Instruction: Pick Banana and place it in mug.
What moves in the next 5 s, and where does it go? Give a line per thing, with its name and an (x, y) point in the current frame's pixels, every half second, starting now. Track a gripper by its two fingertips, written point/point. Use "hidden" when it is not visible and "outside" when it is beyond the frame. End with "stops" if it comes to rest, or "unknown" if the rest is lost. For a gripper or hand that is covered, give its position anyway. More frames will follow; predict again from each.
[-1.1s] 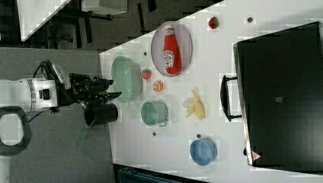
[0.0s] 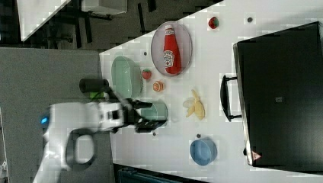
yellow peeled plush banana: (196, 106) (196, 106) (196, 105) (197, 104) (187, 99) (133, 103) (99, 111) (126, 127) (138, 121) (149, 116) (152, 115)
robot gripper: (152, 105)/(167, 121) (173, 103)/(188, 113) (183, 103)/(197, 109) (190, 104)/(203, 107) (189, 102)/(193, 104) (135, 107)/(139, 110) (101, 115)/(105, 119) (126, 129)/(130, 132) (125, 121)/(133, 128) (124, 114)/(135, 124) (115, 109)/(126, 124)

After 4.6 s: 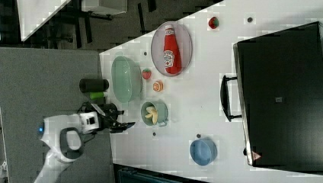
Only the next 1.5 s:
robot gripper: (124, 112)/(135, 123) (111, 108)/(122, 125) (105, 106)/(116, 127) (109, 107)/(121, 130)

